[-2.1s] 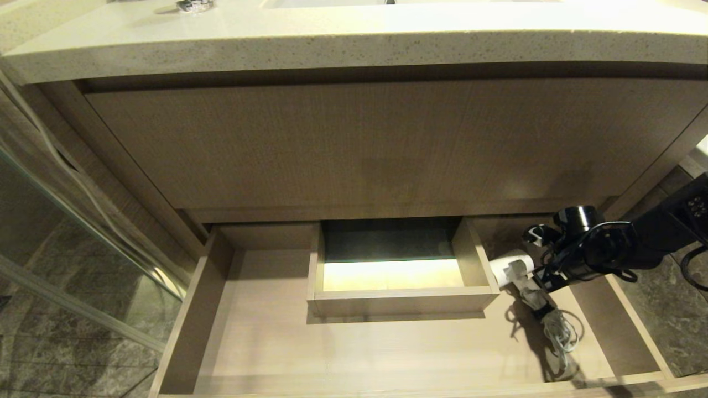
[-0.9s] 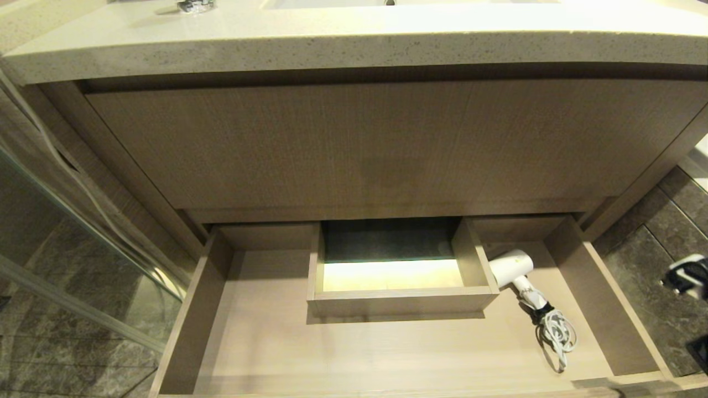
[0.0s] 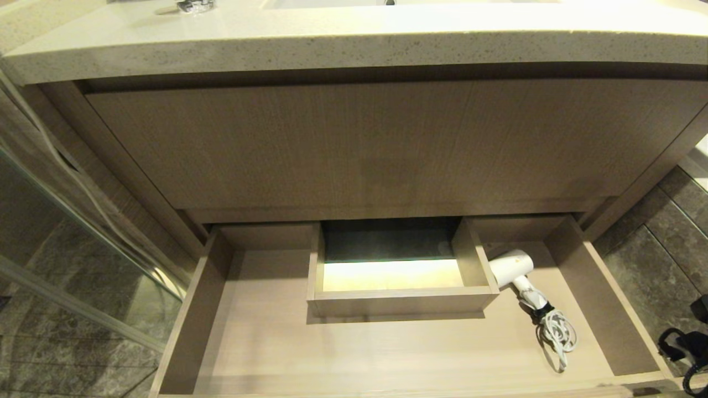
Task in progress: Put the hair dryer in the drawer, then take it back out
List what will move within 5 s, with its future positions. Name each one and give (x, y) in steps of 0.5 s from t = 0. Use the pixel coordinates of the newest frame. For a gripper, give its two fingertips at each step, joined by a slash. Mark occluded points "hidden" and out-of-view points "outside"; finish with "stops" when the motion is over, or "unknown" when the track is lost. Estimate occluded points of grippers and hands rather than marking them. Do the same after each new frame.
white hair dryer: (532, 297) (532, 297) (532, 297) (532, 297) (530, 292) (518, 268) (508, 247) hidden hidden hidden hidden
light wooden drawer: (406, 315) (406, 315) (406, 315) (406, 315) (406, 312) (403, 298) (401, 277) (398, 261) (396, 244) (395, 238) (395, 238)
robot's right gripper: outside outside outside outside (674, 385)/(675, 384) (648, 354)/(650, 353) (595, 275)/(597, 275) (612, 299)/(614, 298) (614, 294)/(616, 293) (550, 248)/(551, 247) (488, 234)/(488, 232)

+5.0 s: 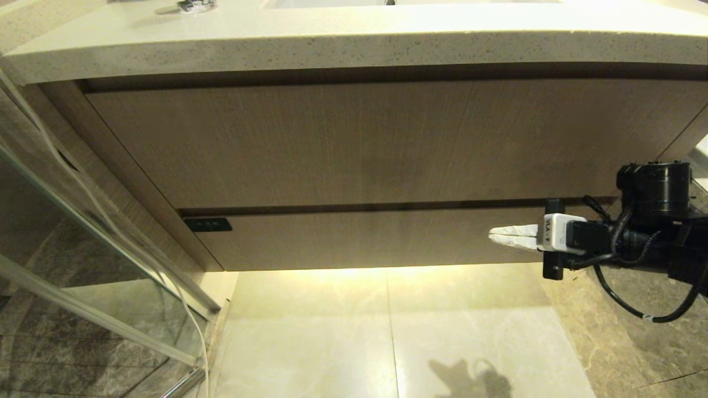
robot's right gripper: (488, 234)/(488, 232) (452, 238)/(452, 237) (442, 238)/(442, 237) (441, 249)/(441, 223) (438, 243)/(441, 203) (432, 249)/(435, 205) (430, 253)/(432, 208) (424, 246)/(429, 202) (424, 244)/(429, 201) (428, 247)/(432, 205) (430, 255)/(434, 212)

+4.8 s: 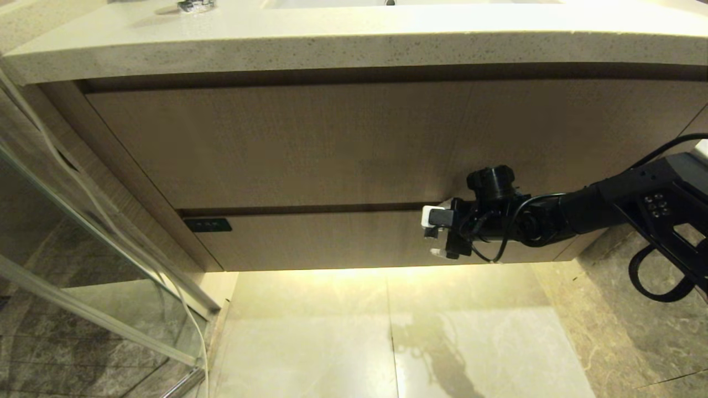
white hair dryer: hidden hidden hidden hidden (501, 230) (498, 225) (500, 228) (504, 237) (510, 250) (517, 264) (524, 279)
light wooden drawer: (395, 238) (395, 238) (396, 246) (398, 259) (400, 272) (400, 270) (400, 272) (401, 278) (402, 286) (403, 297) (405, 306)
robot's right gripper: (431, 255)/(434, 212) (429, 253)/(434, 210) (431, 264)/(434, 221) (440, 281)/(441, 238) (456, 284)/(454, 236) (522, 289)/(519, 222) (593, 307)/(600, 223) (613, 268)/(620, 224) (588, 221)/(588, 219) (576, 235)/(576, 234) (577, 269)/(578, 268)

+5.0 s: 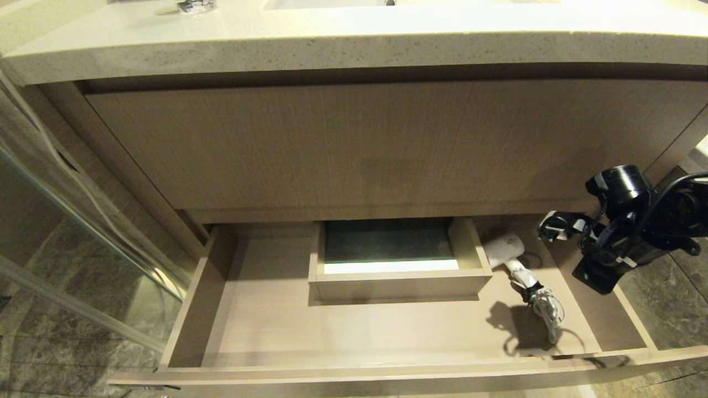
white hair dryer: (524, 279) (529, 288) (530, 291) (530, 291) (530, 291) (530, 291) (530, 291) (530, 291) (530, 291) (531, 291) (537, 286)
robot's right gripper: (577, 269)/(578, 268) (571, 280)/(571, 279) (555, 280)/(558, 277) (539, 291)/(559, 274) (525, 292)/(552, 272) (518, 294)/(548, 274) (512, 296)/(543, 277) (507, 298)/(538, 279) (509, 298)/(532, 283) (515, 293)/(528, 285) (521, 285)/(534, 277)

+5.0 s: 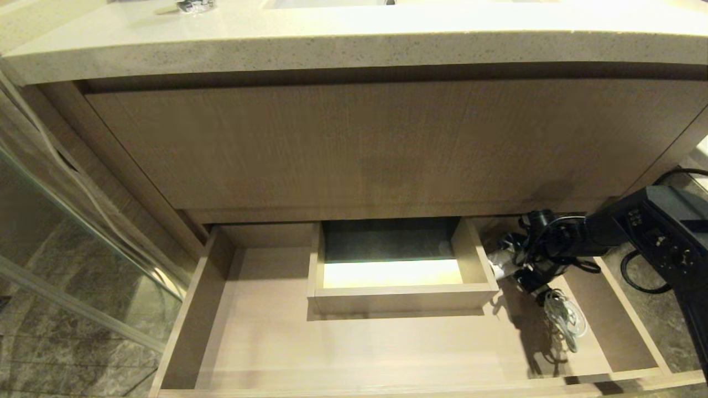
white hair dryer: (537, 286) (551, 283) (590, 265) (634, 237) (679, 181) (706, 75) hidden hidden (694, 5) (686, 6) (684, 6)
robot's right gripper: (521, 285)/(534, 277) (535, 282)/(549, 273) (564, 272)/(579, 260) (629, 263)/(649, 245) outside outside outside outside outside outside outside

